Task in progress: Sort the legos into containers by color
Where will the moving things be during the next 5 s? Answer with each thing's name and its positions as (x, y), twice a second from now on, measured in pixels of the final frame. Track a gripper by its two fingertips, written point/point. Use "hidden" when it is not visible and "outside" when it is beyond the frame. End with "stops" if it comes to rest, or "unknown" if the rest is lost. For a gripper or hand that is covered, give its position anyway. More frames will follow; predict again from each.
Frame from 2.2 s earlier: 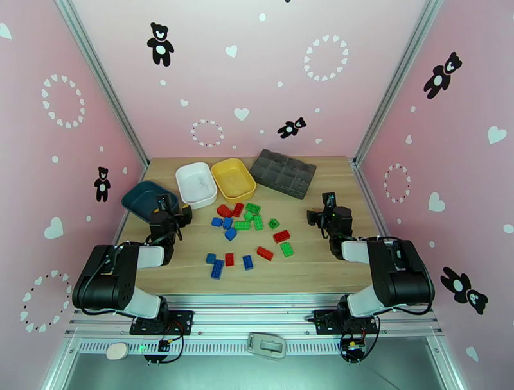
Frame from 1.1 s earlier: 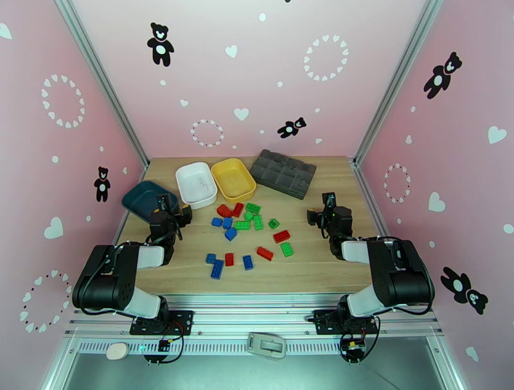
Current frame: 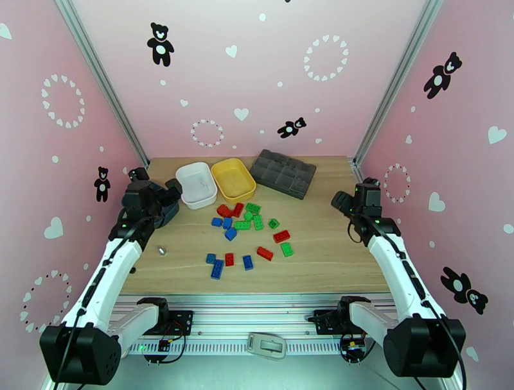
green rectangular lego brick: (287, 250) (287, 250) (287, 250) (287, 250) (288, 250) (289, 250) (273, 232) (252, 210) (231, 187) (229, 183) (226, 179)
left gripper: (145, 196)/(164, 201) (163, 222)/(181, 228) (175, 237)/(190, 244) (182, 241)/(196, 244) (189, 242)/(202, 241) (196, 243)/(207, 237) (202, 230)/(212, 223) (207, 214)/(216, 206) (213, 197)/(221, 189) (213, 212)/(222, 205) (213, 227)/(223, 221)
right gripper: (348, 209)/(367, 206) (308, 235)/(327, 231) (283, 250)/(301, 246) (281, 252)/(297, 249) (282, 251)/(296, 249) (283, 251)/(295, 250) (270, 230)/(281, 231) (254, 205)/(264, 208) (238, 180)/(247, 185) (252, 197)/(263, 201) (265, 213)/(279, 216)

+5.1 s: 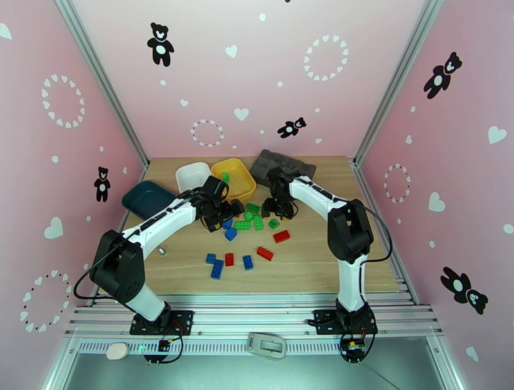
green square lego brick: (273, 224) (273, 224) (273, 224) (276, 223) (278, 223) (264, 208) (249, 196) (240, 191) stops
left gripper: (213, 230)/(223, 225) (212, 234)/(223, 228) (212, 234)/(222, 229) (212, 234)/(222, 229) (214, 230)/(224, 224) (215, 216)/(224, 208) (213, 207)/(222, 200) (209, 207)/(218, 199) (205, 218)/(214, 211) (198, 234)/(208, 228) (195, 241)/(205, 234)
right gripper: (268, 217)/(282, 219) (269, 224)/(284, 225) (268, 225)/(283, 226) (271, 224)/(284, 225) (273, 223)/(283, 223) (260, 206)/(269, 210) (249, 191)/(257, 197) (244, 184)/(252, 191) (250, 195)/(261, 200) (252, 214)/(265, 216) (251, 222)/(264, 222)

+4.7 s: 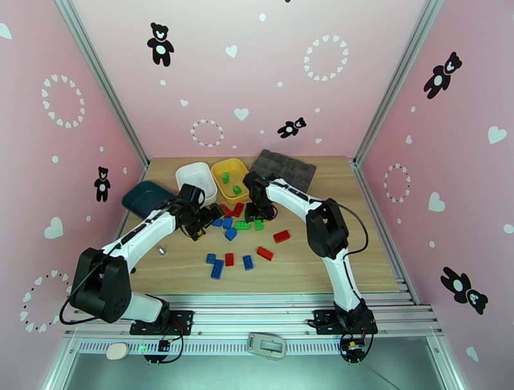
green rectangular lego brick: (258, 222) (258, 223) (257, 218) (253, 206) (248, 193) (240, 185) (237, 182) stops
left gripper: (195, 240)/(206, 234) (195, 241)/(205, 235) (198, 236)/(208, 230) (208, 221)/(217, 214) (218, 205)/(226, 198) (216, 197)/(224, 189) (211, 210)/(219, 202) (205, 228)/(214, 221) (201, 235)/(211, 230) (199, 238)/(210, 232) (198, 240)/(208, 233)
right gripper: (250, 221)/(263, 221) (252, 223)/(264, 223) (252, 219)/(262, 219) (248, 205)/(258, 208) (245, 191)/(253, 196) (240, 182)/(246, 188) (244, 191)/(252, 196) (250, 205)/(262, 208) (244, 213)/(256, 215) (239, 219)/(253, 220) (235, 222)/(250, 222)

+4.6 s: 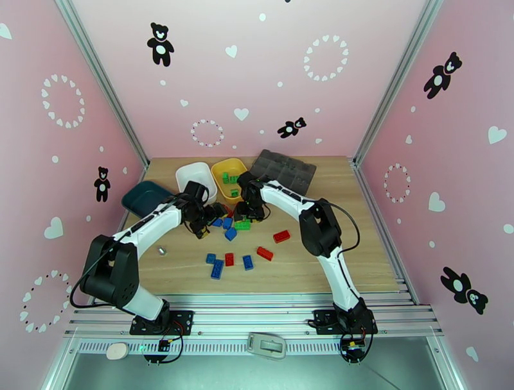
green rectangular lego brick: (242, 225) (239, 226) (237, 227) (235, 227) (248, 228) (253, 229) (248, 229) stops
right gripper: (239, 221)/(252, 221) (235, 222)/(249, 223) (230, 224)/(246, 224) (228, 225)/(244, 225) (240, 225)/(256, 226) (246, 226)/(261, 228) (241, 231)/(255, 233) (241, 236)/(255, 231) (239, 233)/(253, 227) stops

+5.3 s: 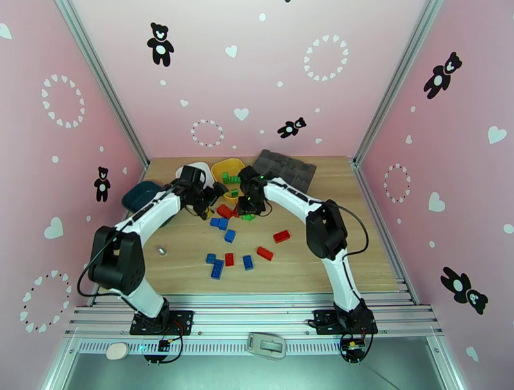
green rectangular lego brick: (247, 214) (238, 189) stops
green square lego brick: (250, 215) (250, 215) (250, 215) (250, 215) (250, 215) (250, 215) (250, 215) (250, 216) (251, 200) (248, 191) (243, 192)
left gripper: (204, 219)/(214, 213) (212, 197)/(221, 189) (210, 201)/(219, 193) (205, 219)/(214, 212) (199, 232)/(209, 225) (197, 234)/(206, 227) (192, 234)/(202, 228) (191, 235)/(201, 229) (206, 215)/(215, 209) (214, 199)/(224, 193) (214, 196)/(224, 189)
right gripper: (242, 214)/(252, 214) (236, 185)/(244, 189) (238, 182)/(247, 189) (245, 201)/(256, 205) (243, 219)/(255, 221) (243, 217)/(256, 219) (243, 214)/(255, 216) (245, 214)/(255, 216) (247, 198)/(256, 201) (246, 185)/(254, 190) (243, 180)/(251, 185)

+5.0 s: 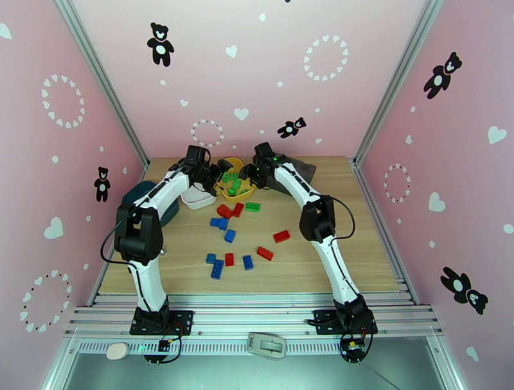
green rectangular lego brick: (253, 207) (253, 207) (253, 207) (253, 207) (248, 212) (246, 213) (246, 213) (245, 213) (248, 214) (259, 213) (249, 196)
left gripper: (214, 196)/(224, 189) (206, 212)/(215, 206) (201, 224)/(210, 217) (200, 226)/(210, 218) (200, 227)/(209, 219) (199, 229)/(208, 221) (196, 233)/(205, 225) (194, 233)/(203, 225) (192, 234)/(202, 227) (194, 228)/(204, 221) (199, 214)/(208, 207)
right gripper: (243, 180)/(251, 185) (256, 192)/(265, 197) (262, 197)/(271, 201) (259, 200)/(269, 203) (256, 209)/(267, 212) (245, 215)/(257, 218) (238, 216)/(251, 218) (237, 219)/(251, 219) (243, 216)/(254, 216) (253, 214)/(264, 214) (245, 193)/(254, 196)

